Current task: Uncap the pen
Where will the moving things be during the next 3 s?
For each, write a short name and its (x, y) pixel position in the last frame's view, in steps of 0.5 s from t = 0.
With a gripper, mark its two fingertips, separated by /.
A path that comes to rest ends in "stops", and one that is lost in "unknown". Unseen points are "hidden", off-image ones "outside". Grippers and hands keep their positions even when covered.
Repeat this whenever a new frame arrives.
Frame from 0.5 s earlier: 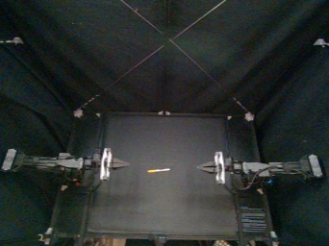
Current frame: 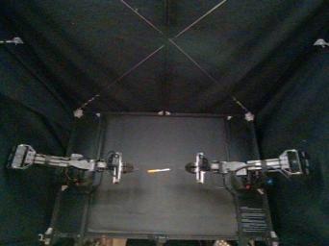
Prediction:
robot's left gripper: (135, 170)/(135, 170) (140, 169)/(139, 176) (141, 167)/(139, 179) (145, 167)/(144, 179) (150, 163)/(150, 175) stops
robot's right gripper: (188, 172)/(188, 172) (173, 179)/(173, 169) (170, 176)/(171, 166) (170, 174)/(171, 170) (169, 174)/(170, 171) stops

